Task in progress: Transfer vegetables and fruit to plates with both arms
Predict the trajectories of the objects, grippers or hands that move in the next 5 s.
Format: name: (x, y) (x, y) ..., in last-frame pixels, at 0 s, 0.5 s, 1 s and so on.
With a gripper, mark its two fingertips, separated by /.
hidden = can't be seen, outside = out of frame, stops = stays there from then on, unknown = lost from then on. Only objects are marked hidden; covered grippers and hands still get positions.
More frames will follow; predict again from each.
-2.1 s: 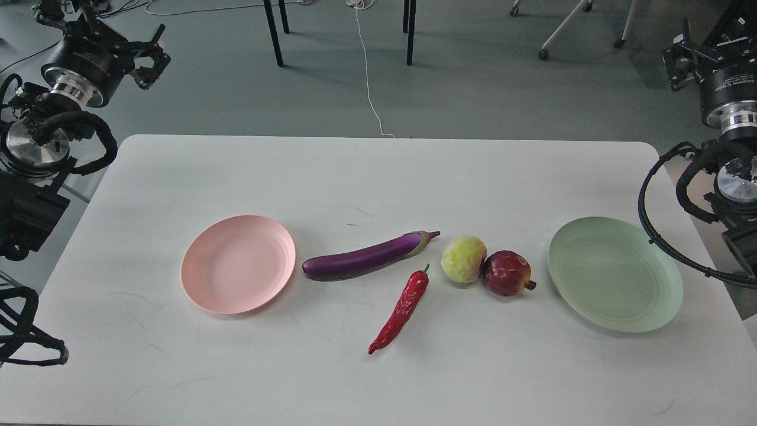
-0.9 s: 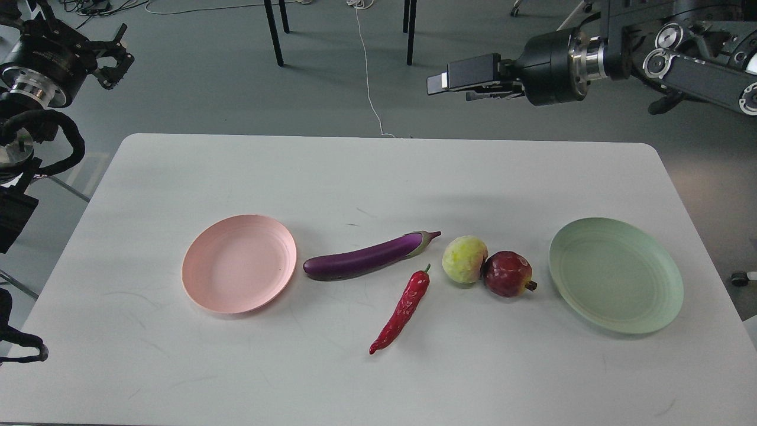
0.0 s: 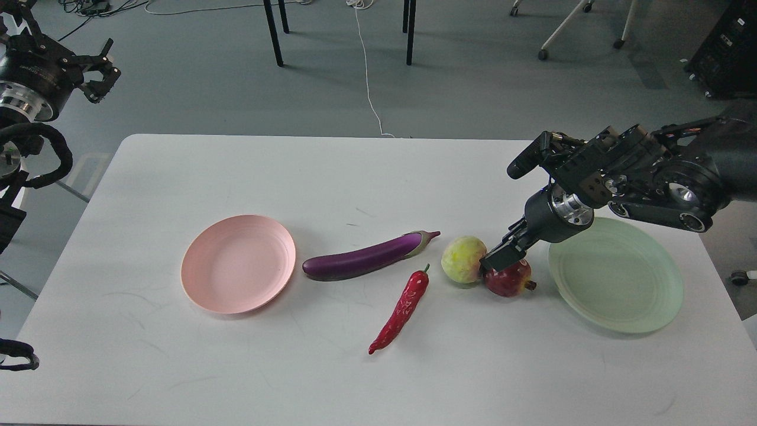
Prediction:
dark red pomegranate: (506, 273) (506, 273) (507, 263) (594, 239) (646, 288) stops
yellow-green peach: (464, 259) (464, 259) (464, 259) (464, 259) (464, 259) (464, 259) (464, 260) (463, 263) (464, 265) (504, 253) (575, 227)
robot's left gripper: outside/(108, 38) (43, 1)/(107, 43) (43, 1)/(107, 43) outside/(81, 38) outside/(74, 36) outside/(69, 33) outside/(68, 34) outside/(73, 39) outside/(73, 41) outside/(72, 42) outside/(67, 40)
robot's right gripper: (486, 266)/(513, 238) (493, 288)/(516, 259) (492, 272)/(509, 250) (600, 247)/(623, 220) (628, 292)/(658, 264) (557, 232)/(587, 209) (459, 239)/(485, 214) (444, 262)/(468, 236) (439, 269)/(461, 243) (449, 257)/(464, 237) (537, 210)/(557, 194)

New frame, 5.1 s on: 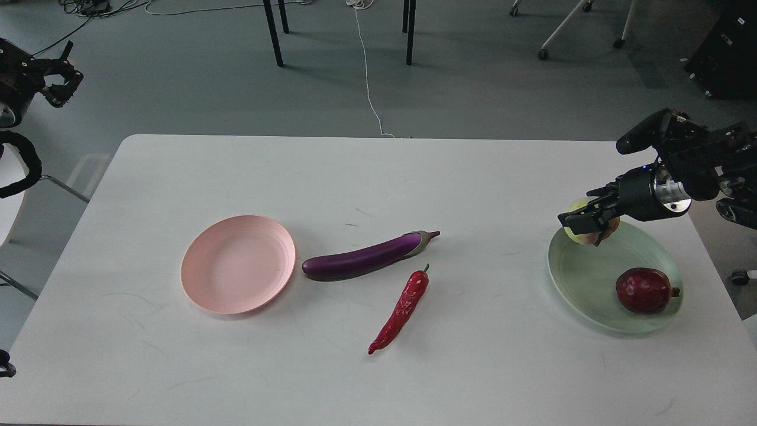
yellow-green peach: (590, 221) (594, 250) (589, 241) (602, 248) stops
red chili pepper: (402, 310) (402, 310) (402, 310) (402, 310) (402, 310) (402, 310) (402, 310) (402, 310) (403, 310) (409, 302) (353, 260)
robot's left gripper: outside/(67, 40) outside/(66, 39) outside/(82, 34) outside/(175, 17) (323, 82)/(305, 115) (439, 243)/(403, 216) (441, 330)/(421, 280) (412, 330)/(390, 287) (405, 333)/(391, 305) (401, 321)/(397, 313) (390, 264)/(385, 256)
robot's right gripper: (563, 221)/(584, 205) (573, 255)/(604, 232) (575, 173)/(612, 162) (604, 59)/(626, 87) (658, 1)/(631, 57) (749, 50)/(684, 94) outside/(702, 127) outside/(709, 126) outside/(711, 123) outside/(711, 123) outside/(726, 118)

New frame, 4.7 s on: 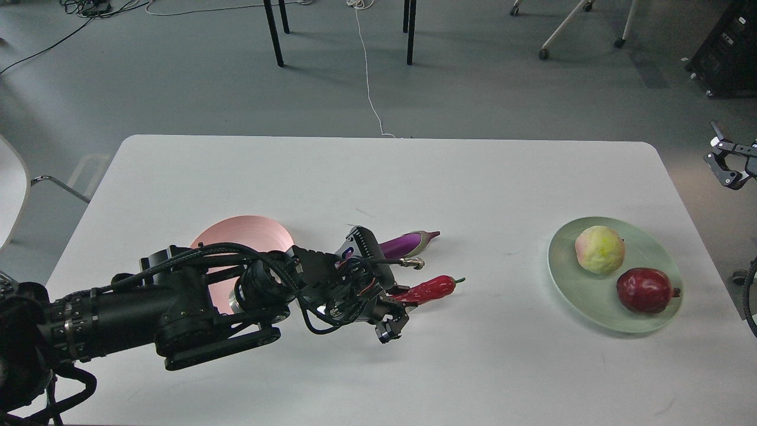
red chili pepper: (414, 295) (296, 227) (249, 253) stops
long purple eggplant: (368, 257) (368, 257) (368, 257) (368, 257) (368, 257) (369, 258) (372, 259) (403, 243) (286, 223) (226, 243) (215, 252)
robot's left gripper: (406, 313)/(402, 305) (292, 244)/(287, 236) (254, 275)/(238, 259) (263, 266)/(237, 239) (389, 258)/(370, 223) (379, 275)/(365, 246) (371, 275)/(362, 257) (395, 263)/(392, 256) (269, 221)/(264, 213) (219, 267)/(207, 251) (224, 268)/(200, 239)
robot's right gripper: outside/(717, 120) outside/(727, 118) outside/(735, 112) outside/(743, 111) outside/(751, 109) outside/(753, 109) outside/(749, 110) outside/(752, 109) outside/(756, 106) stops

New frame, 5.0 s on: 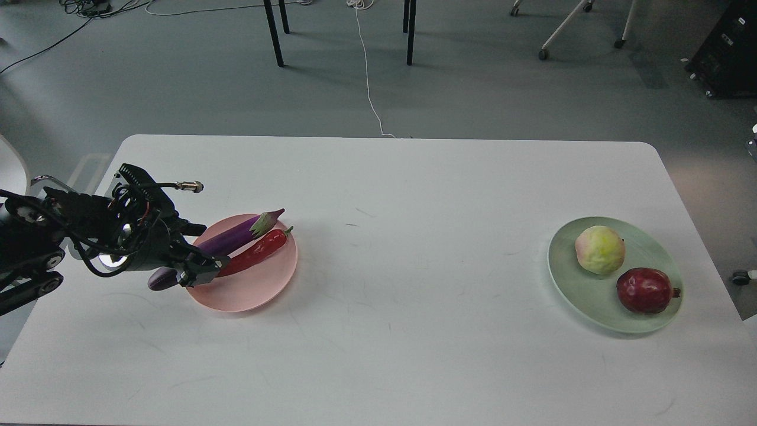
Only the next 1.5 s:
robot's left gripper: (224, 268)/(200, 239) (251, 152)/(215, 143) outside/(222, 37) outside/(214, 15)
robot's right gripper: outside outside outside outside/(736, 71)

